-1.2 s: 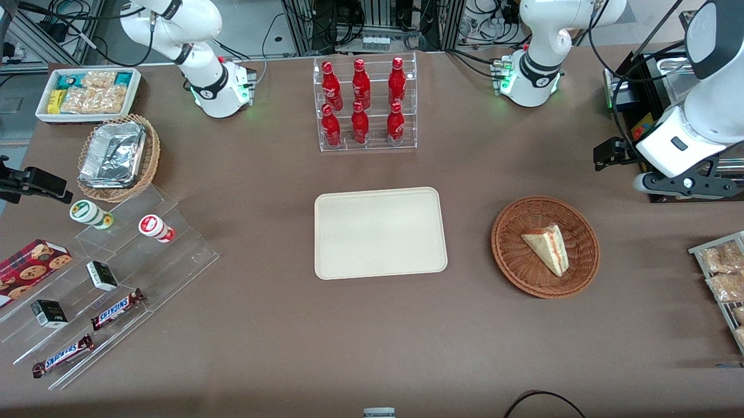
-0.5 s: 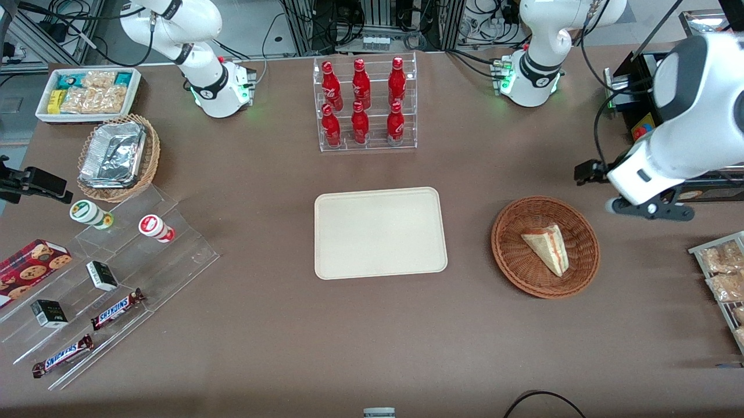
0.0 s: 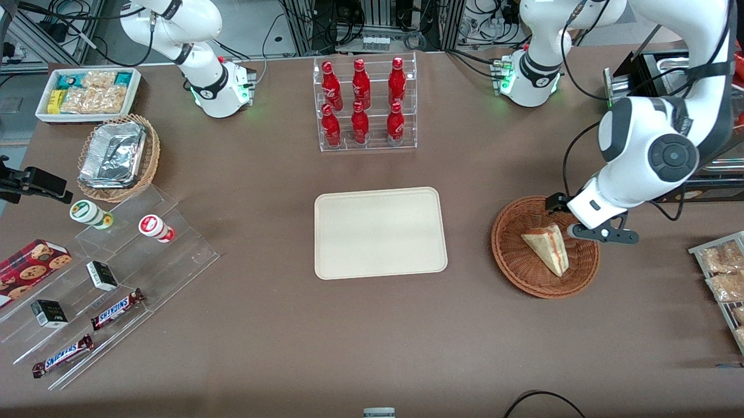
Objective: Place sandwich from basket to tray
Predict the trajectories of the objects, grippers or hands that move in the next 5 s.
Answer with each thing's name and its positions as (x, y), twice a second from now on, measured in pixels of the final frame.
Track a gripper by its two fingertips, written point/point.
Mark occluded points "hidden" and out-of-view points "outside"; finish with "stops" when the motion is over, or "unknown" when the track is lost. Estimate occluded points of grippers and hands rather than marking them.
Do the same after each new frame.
triangular sandwich: (549, 247) (549, 247) (549, 247) (549, 247) (549, 248) (549, 248) (538, 235) (483, 232) (406, 232) (380, 233) (378, 231)
gripper: (551, 212)/(588, 217) (548, 219)/(582, 218) (545, 234)/(570, 216) (541, 244)/(561, 223) (536, 247)/(556, 228) (542, 242)/(549, 235) (534, 225)/(538, 222) (474, 223)/(480, 221) (398, 221)/(403, 220) (376, 222)/(381, 221) (373, 218)/(378, 217)

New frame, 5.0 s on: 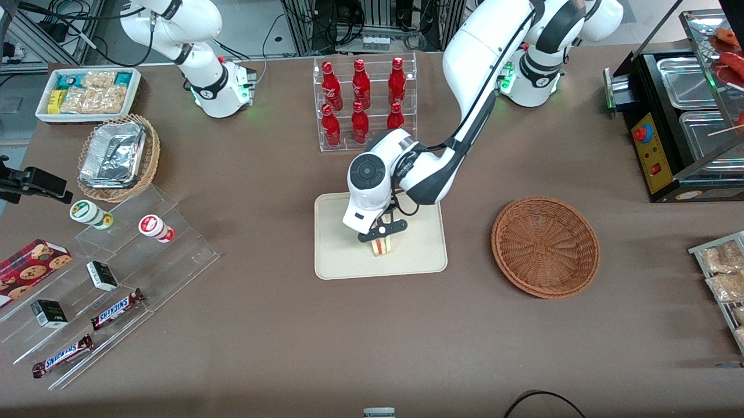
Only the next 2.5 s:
gripper: (373, 218)/(378, 217) (363, 221)/(383, 215) (360, 214)/(393, 203) (405, 236)/(439, 222) (489, 225)/(529, 217) (562, 191)/(606, 190)

